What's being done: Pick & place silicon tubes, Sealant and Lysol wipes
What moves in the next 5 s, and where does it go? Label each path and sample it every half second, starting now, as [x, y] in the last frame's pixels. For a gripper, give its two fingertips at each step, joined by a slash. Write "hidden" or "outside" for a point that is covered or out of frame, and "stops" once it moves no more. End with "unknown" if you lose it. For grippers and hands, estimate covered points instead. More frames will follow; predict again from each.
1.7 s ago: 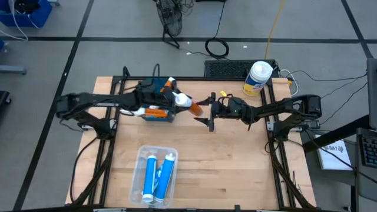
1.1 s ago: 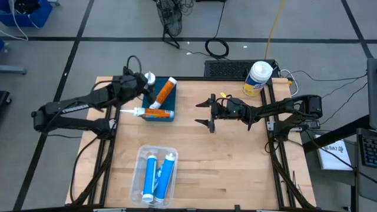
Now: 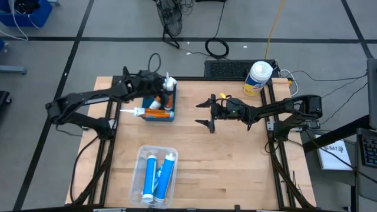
orange and white labeled sealant tube with nozzle: [168, 94] [168, 93] [167, 95] [165, 100] [169, 102] [174, 103] stops
dark teal tray: [159, 100] [158, 100] [159, 102] [162, 107] stops
robot's left gripper: [168, 86]/[172, 91] [165, 78]/[170, 83] [171, 89]/[174, 94] [165, 95]/[170, 99] [165, 92]/[172, 100] [158, 84]/[161, 92] [146, 99]/[147, 108] [138, 104]/[139, 112] [140, 106]/[141, 114] [145, 105]/[146, 113] [146, 106]/[147, 114]
robot's right gripper: [194, 119]/[195, 106] [194, 120]/[195, 107] [194, 119]/[195, 106] [194, 119]/[195, 106] [194, 119]/[195, 106] [198, 117]/[199, 104] [226, 110]/[230, 97] [235, 112]/[239, 100] [236, 114]/[239, 103] [233, 120]/[236, 109] [234, 125]/[234, 113]

